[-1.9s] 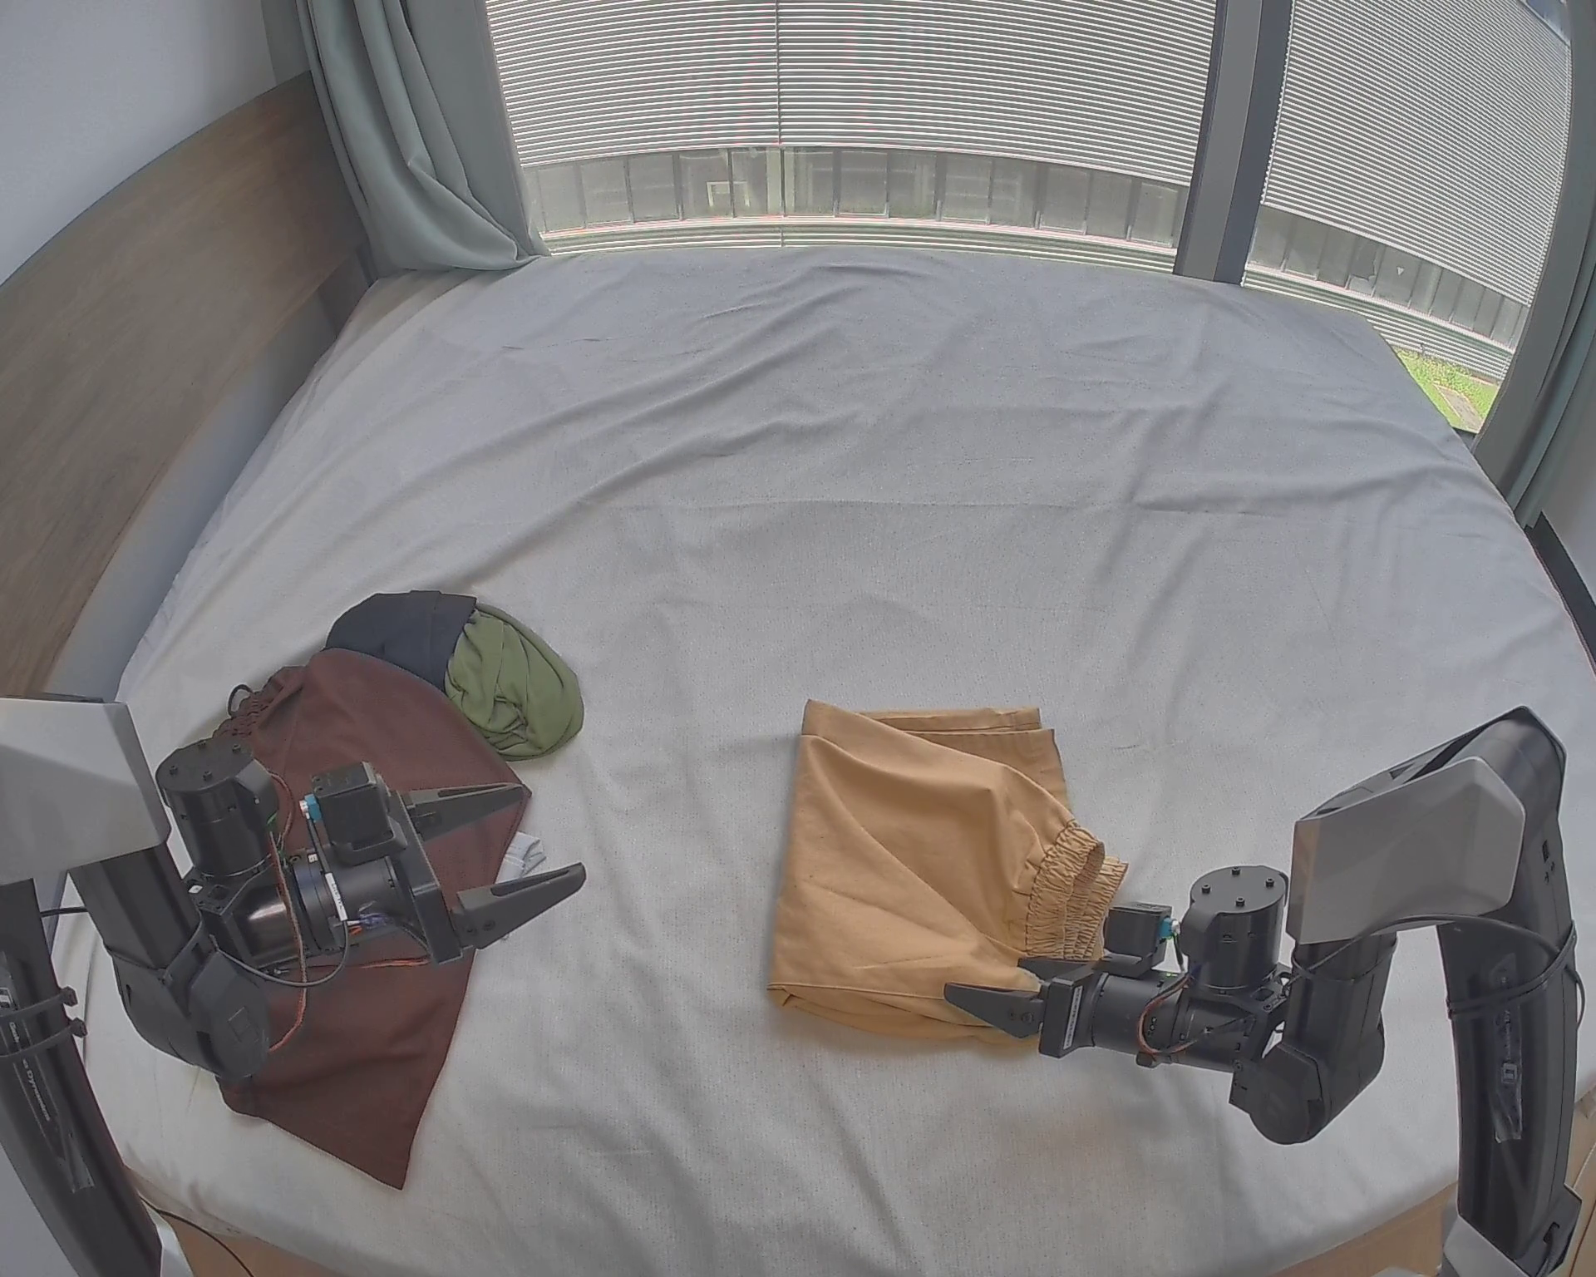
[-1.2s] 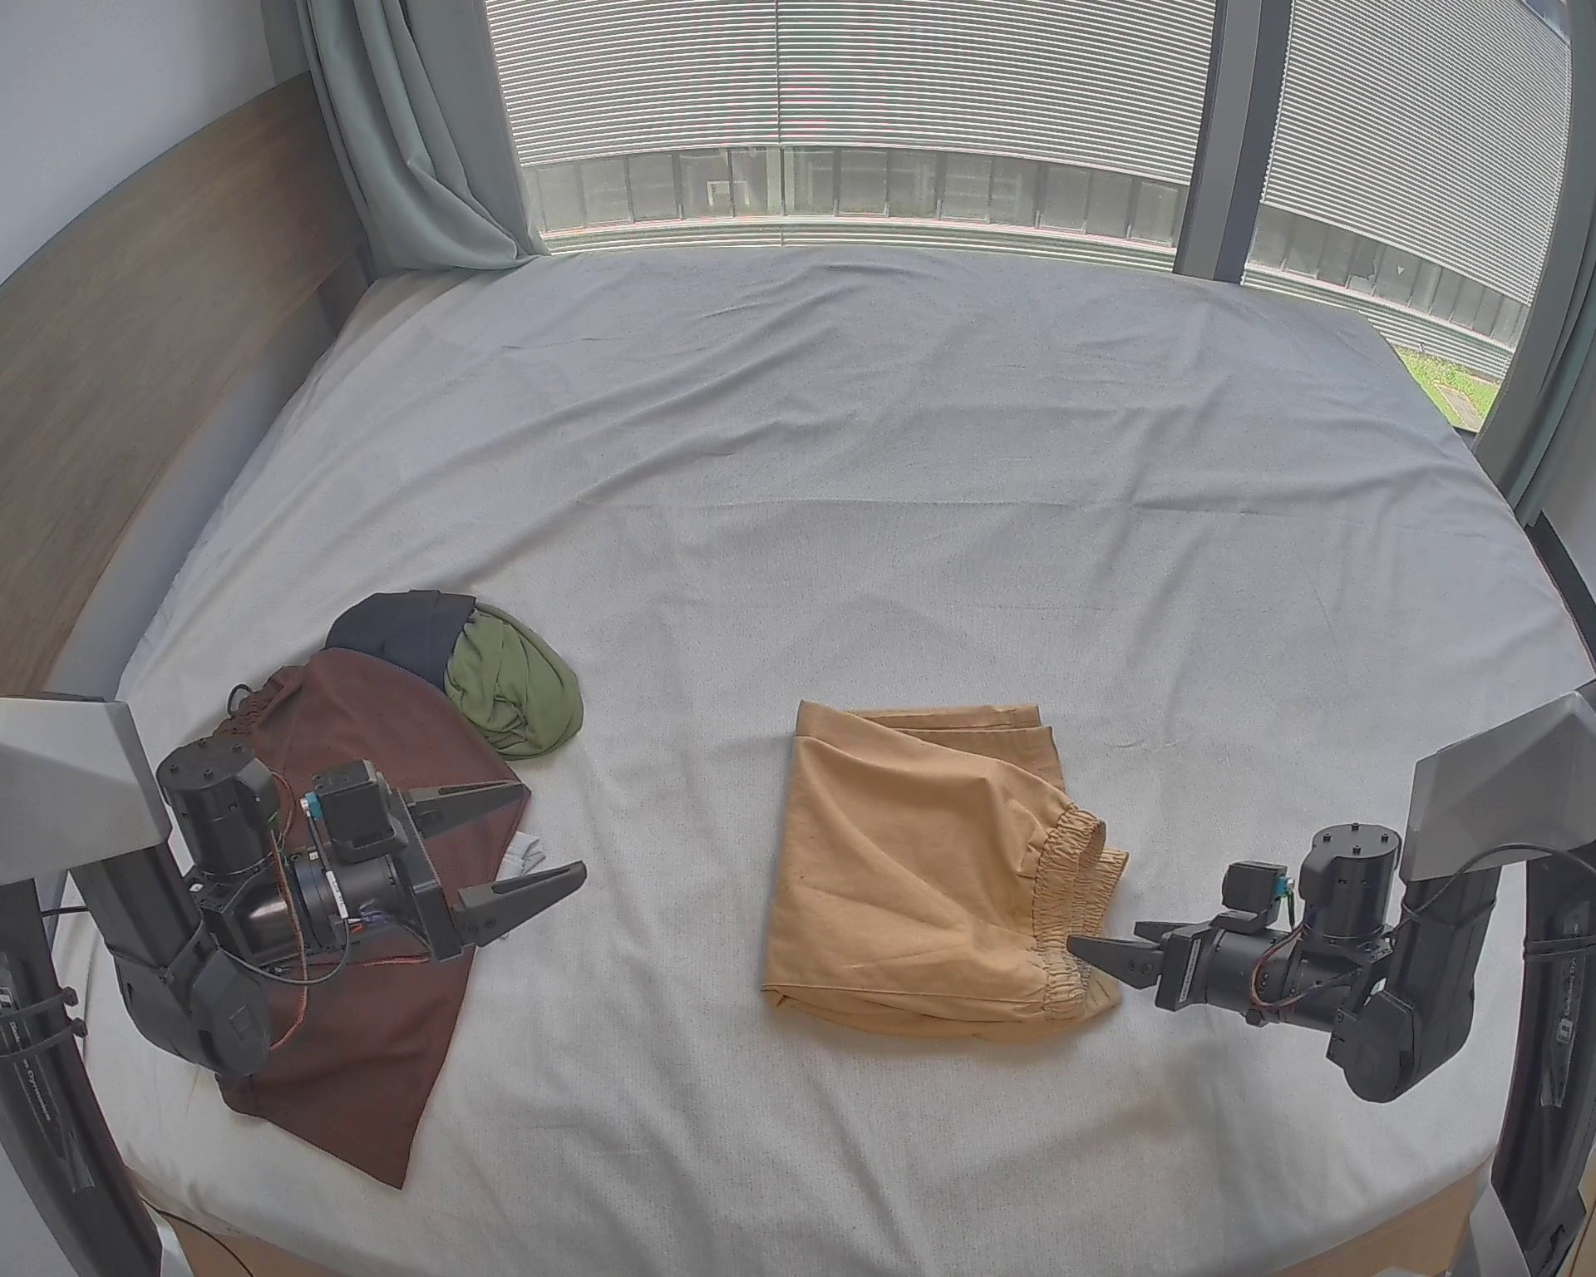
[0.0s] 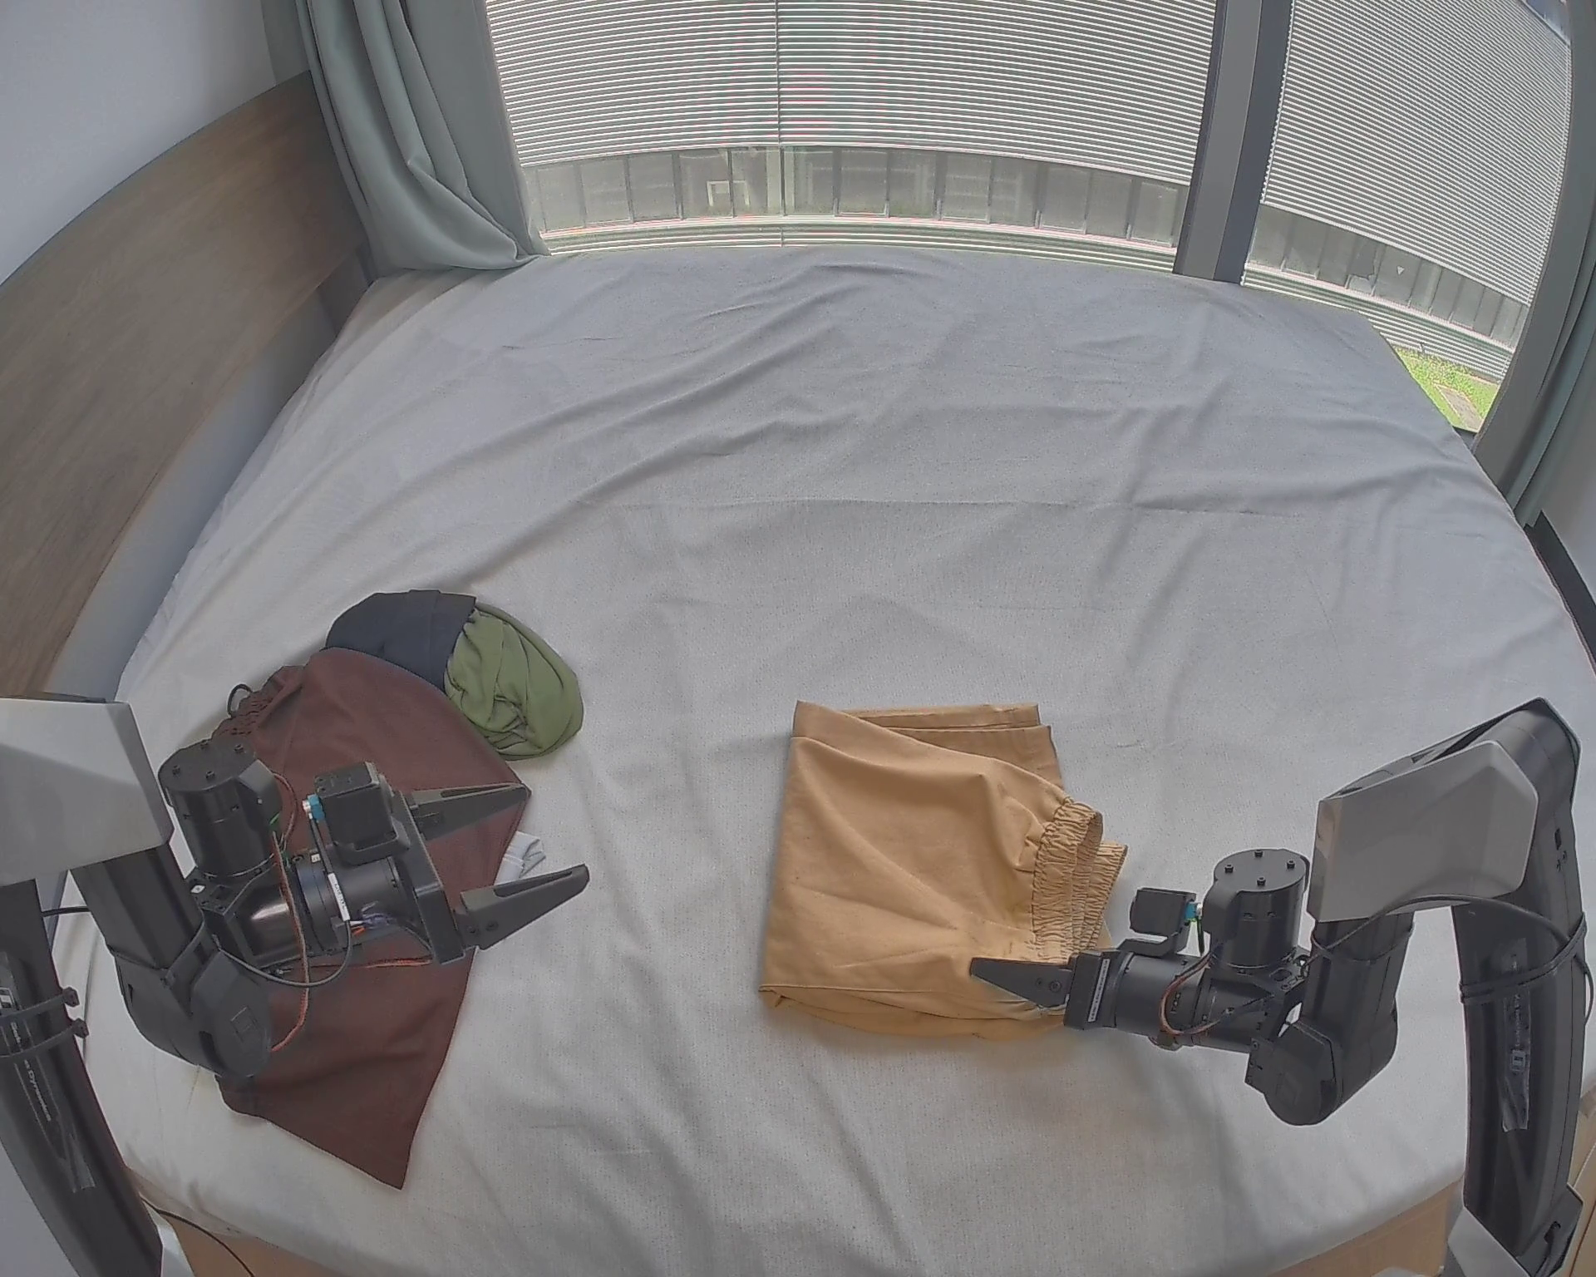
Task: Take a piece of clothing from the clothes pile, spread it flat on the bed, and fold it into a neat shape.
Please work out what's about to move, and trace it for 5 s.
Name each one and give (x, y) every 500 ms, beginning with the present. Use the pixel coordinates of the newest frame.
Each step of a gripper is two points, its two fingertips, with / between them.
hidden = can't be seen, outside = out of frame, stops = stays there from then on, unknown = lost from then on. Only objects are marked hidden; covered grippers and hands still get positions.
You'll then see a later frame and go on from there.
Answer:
folded tan shorts: (925, 870) (923, 871) (917, 873) (910, 865) (908, 850) (903, 837) (896, 832) (891, 811) (877, 754) (854, 680) (837, 628)
robot's right gripper: (975, 959)/(1039, 958) (984, 952)/(1030, 951) (997, 952)/(1009, 952) (985, 925)/(996, 925) (978, 867)/(988, 868) (975, 820)/(984, 823) (968, 811)/(976, 814) (963, 774)/(970, 777) (946, 693)/(952, 697) (921, 592)/(924, 596) (902, 569)/(907, 575)

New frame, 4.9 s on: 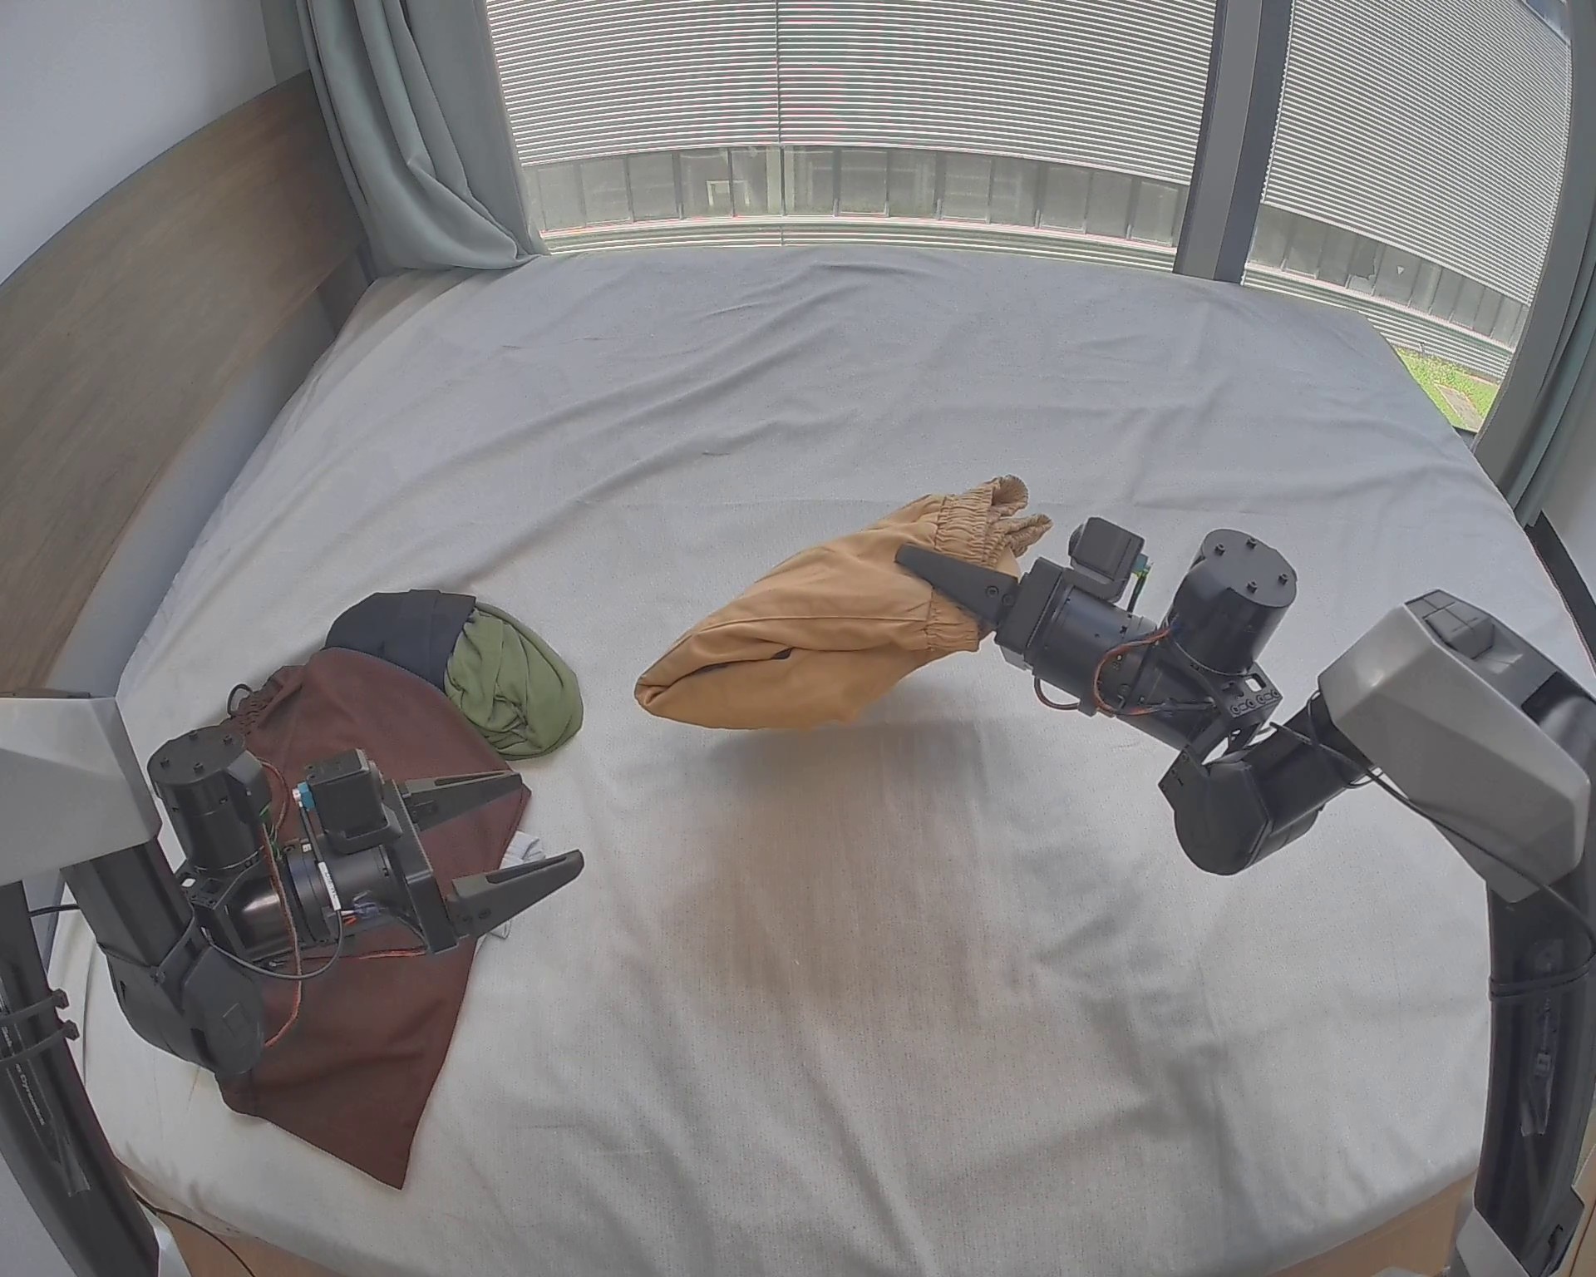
folded tan shorts: (835, 621) (845, 658) (860, 579) (870, 529) (864, 619) (860, 673) stops
robot's right gripper: (904, 551)/(908, 557) (907, 591)/(912, 596) (921, 505)/(926, 512) (927, 473)/(931, 479) (920, 658)/(926, 664) (929, 704)/(935, 710) (917, 679)/(952, 713) (984, 667)/(1019, 707) (1029, 583)/(1063, 626) (951, 589)/(989, 628) (927, 651)/(968, 684)

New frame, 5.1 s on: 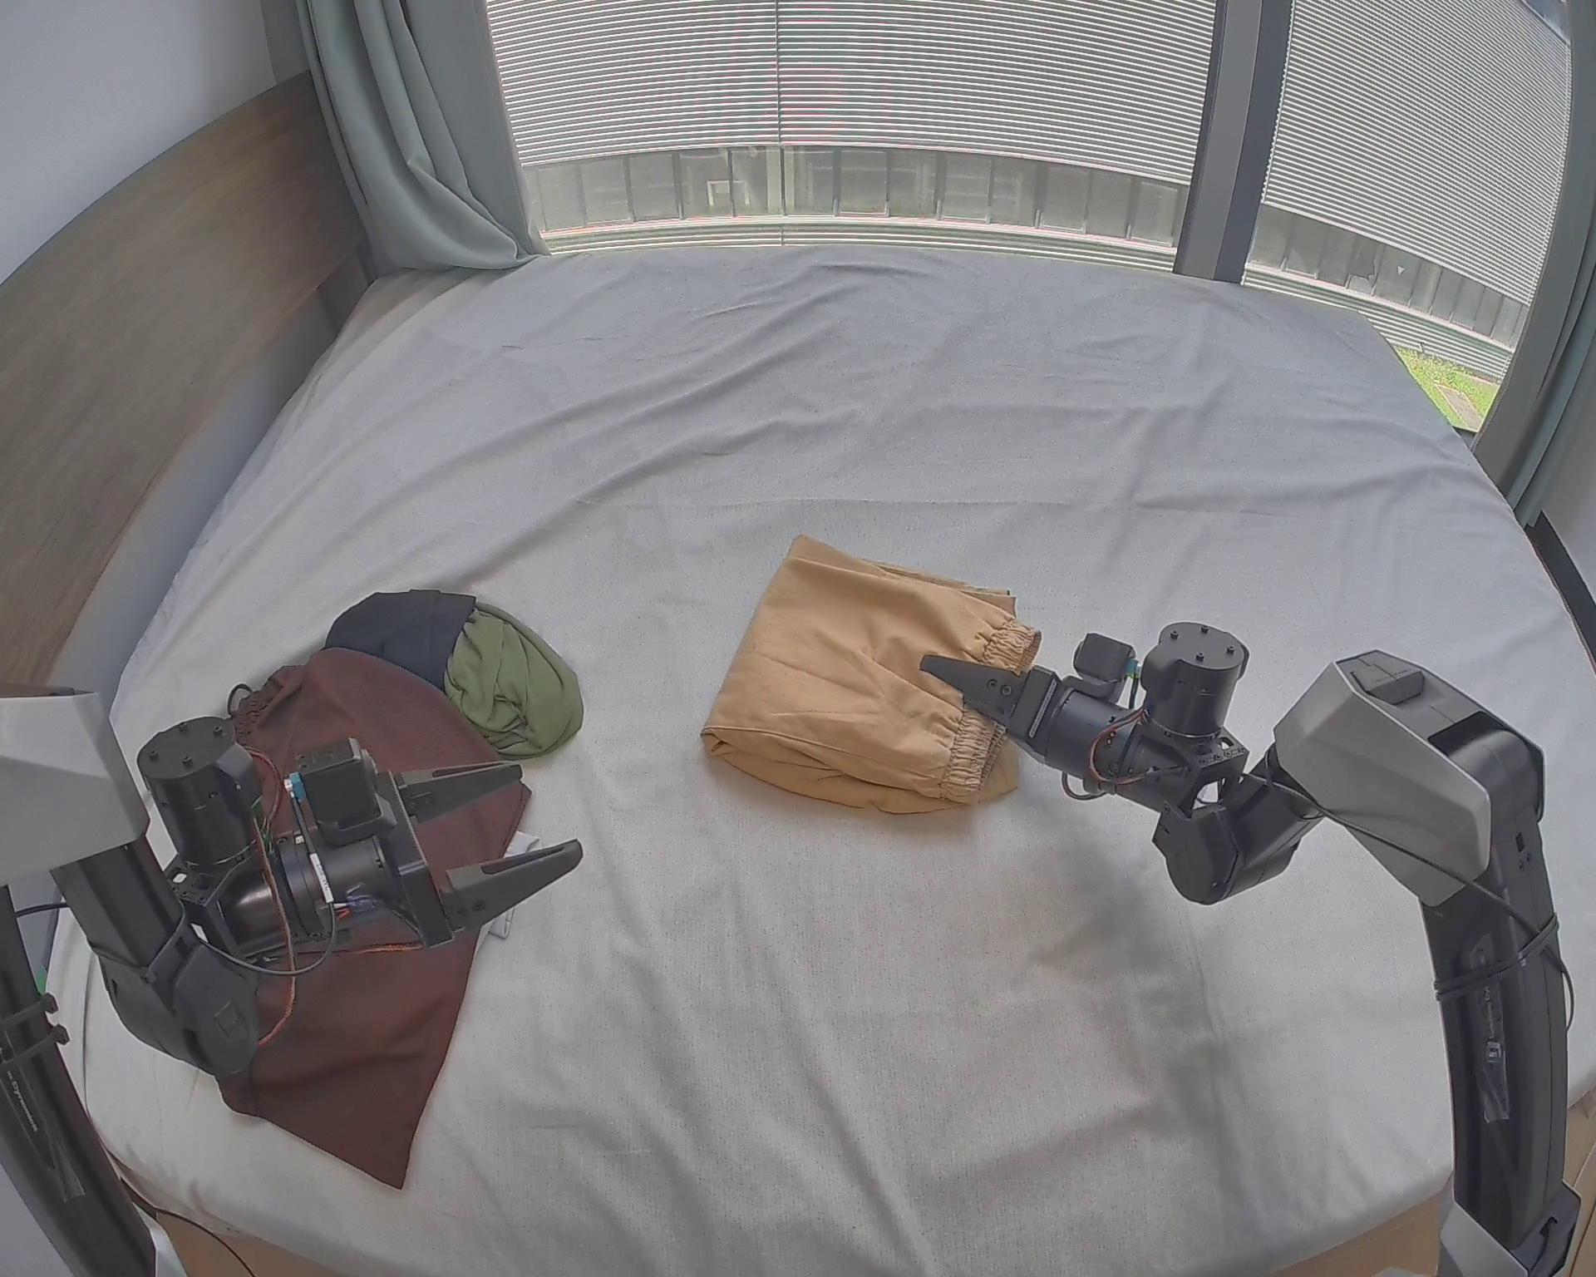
robot's left gripper: (520, 775)/(577, 852) (521, 778)/(578, 855) (530, 787)/(587, 868) (550, 792)/(606, 892) (529, 834)/(587, 982) (526, 904)/(574, 1117) (488, 988)/outside (297, 1116)/outside (166, 1139)/outside (173, 1111)/(286, 1268) (140, 1093)/(258, 1226)
robot's right gripper: (928, 660)/(969, 693) (926, 693)/(969, 722) (931, 679)/(978, 710) (972, 743)/(1034, 739) (1062, 826)/(1143, 770) (1167, 802)/(1249, 732) (1369, 773)/(1435, 697) (1496, 927)/(1550, 827) outside (1512, 1064)/(1592, 994) (1502, 1070)/(1585, 1014)

